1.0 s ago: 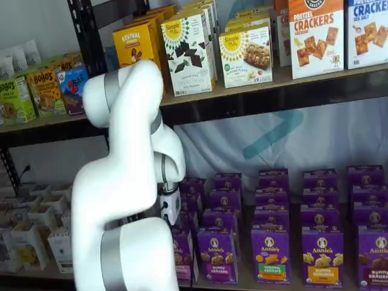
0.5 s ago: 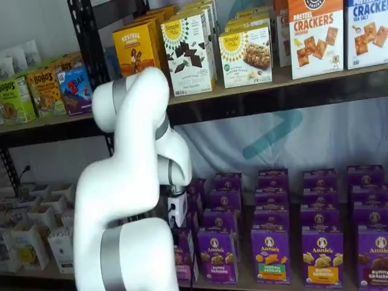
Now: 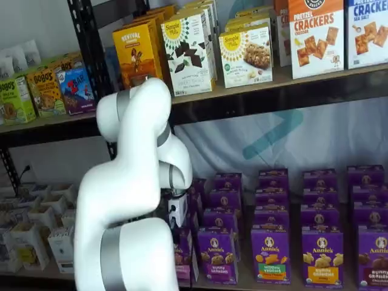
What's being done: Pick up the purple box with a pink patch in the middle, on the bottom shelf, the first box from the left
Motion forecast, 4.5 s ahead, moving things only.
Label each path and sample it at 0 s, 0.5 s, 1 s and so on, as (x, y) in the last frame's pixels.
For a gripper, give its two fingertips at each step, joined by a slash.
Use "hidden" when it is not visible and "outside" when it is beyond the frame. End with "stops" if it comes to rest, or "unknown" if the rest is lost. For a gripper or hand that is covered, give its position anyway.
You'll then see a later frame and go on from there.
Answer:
purple box with pink patch: (179, 255) (179, 255) (179, 255) (179, 255) (179, 255) (179, 256) (178, 257) (178, 260) (175, 264) (172, 269)
gripper: (177, 241)/(184, 224) (177, 246)/(183, 230) (176, 252)/(183, 236) (177, 252)/(182, 238) (178, 252)/(182, 239) (178, 251)/(181, 242) (178, 252)/(180, 244) (176, 252)/(179, 245) (175, 253)/(178, 246) (171, 257)/(174, 249)

